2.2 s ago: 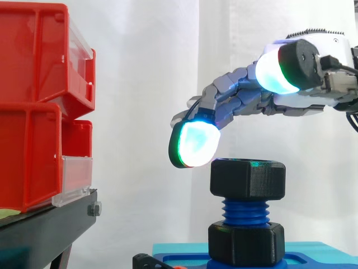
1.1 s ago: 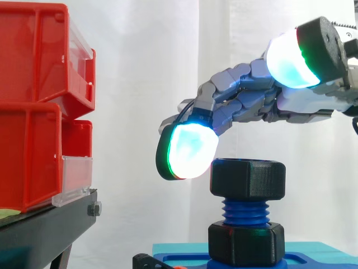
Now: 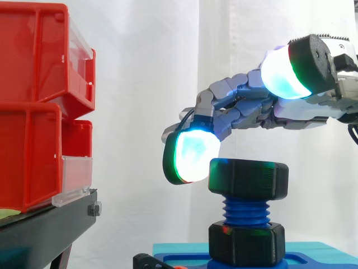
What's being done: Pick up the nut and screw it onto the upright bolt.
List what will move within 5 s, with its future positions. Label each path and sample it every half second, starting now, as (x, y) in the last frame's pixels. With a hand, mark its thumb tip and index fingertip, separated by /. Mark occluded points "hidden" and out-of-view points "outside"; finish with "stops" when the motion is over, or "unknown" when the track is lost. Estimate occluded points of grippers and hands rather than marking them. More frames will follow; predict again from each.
black hex nut: (248, 179) (248, 180) (246, 182) (246, 182) (246, 182) (246, 182) (246, 183) (249, 187) (247, 189) stops
five-fingered robot hand: (286, 76)/(191, 177) (286, 89)/(204, 179) (285, 100)/(229, 183) (281, 82)/(201, 170) (278, 64)/(173, 157) (283, 68)/(169, 164) (293, 86)/(180, 184) (288, 99)/(202, 194) (284, 106)/(218, 193) (282, 85)/(200, 168) (287, 63)/(176, 155)

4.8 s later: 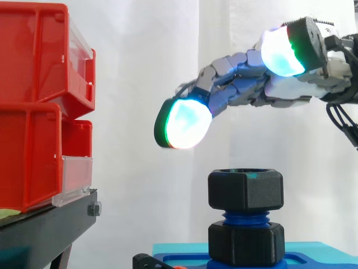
five-fingered robot hand: (282, 55)/(178, 143) (294, 75)/(173, 173) (291, 83)/(180, 179) (294, 98)/(215, 186) (296, 113)/(250, 192) (289, 86)/(212, 160) (281, 67)/(178, 147) (275, 67)/(161, 163) (279, 76)/(165, 177) (281, 83)/(175, 185) (282, 88)/(182, 187)

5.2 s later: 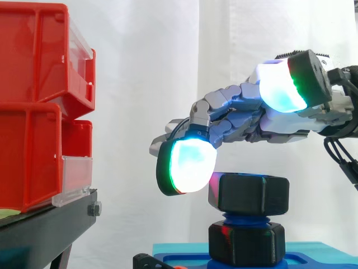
five-fingered robot hand: (282, 90)/(185, 188) (285, 110)/(209, 193) (291, 118)/(241, 188) (284, 74)/(190, 138) (281, 78)/(179, 149) (280, 93)/(177, 175) (278, 107)/(181, 196) (279, 115)/(208, 197) (281, 123)/(236, 197) (274, 100)/(202, 174) (271, 87)/(171, 159)

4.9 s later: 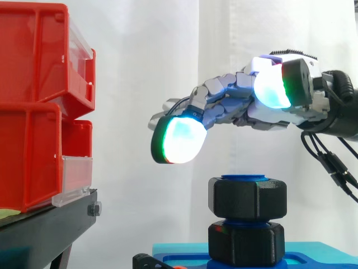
five-fingered robot hand: (271, 89)/(175, 158) (271, 83)/(153, 165) (279, 101)/(170, 192) (283, 109)/(185, 197) (284, 117)/(207, 194) (281, 109)/(204, 174) (275, 90)/(181, 145) (271, 96)/(159, 167) (277, 112)/(167, 191) (280, 120)/(191, 205) (280, 120)/(213, 199)

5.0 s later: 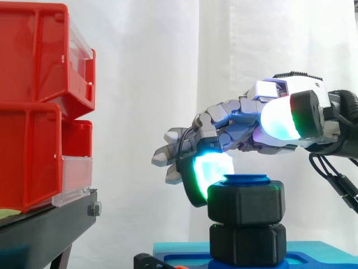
five-fingered robot hand: (280, 120)/(213, 199) (278, 111)/(195, 189) (277, 103)/(178, 179) (275, 94)/(160, 169) (294, 141)/(173, 219) (291, 137)/(195, 219) (289, 130)/(209, 210) (287, 124)/(224, 201) (280, 96)/(195, 164) (281, 105)/(172, 181) (288, 120)/(172, 206)

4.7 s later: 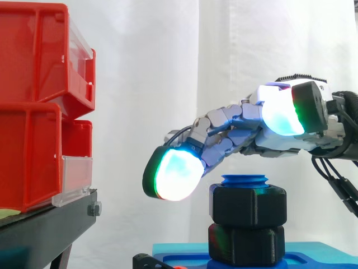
five-fingered robot hand: (282, 114)/(167, 195) (291, 124)/(176, 214) (291, 133)/(193, 215) (288, 121)/(194, 197) (285, 104)/(190, 172) (285, 106)/(182, 166) (291, 134)/(172, 183) (296, 135)/(186, 193) (302, 136)/(201, 198) (307, 137)/(216, 203) (310, 137)/(225, 206)

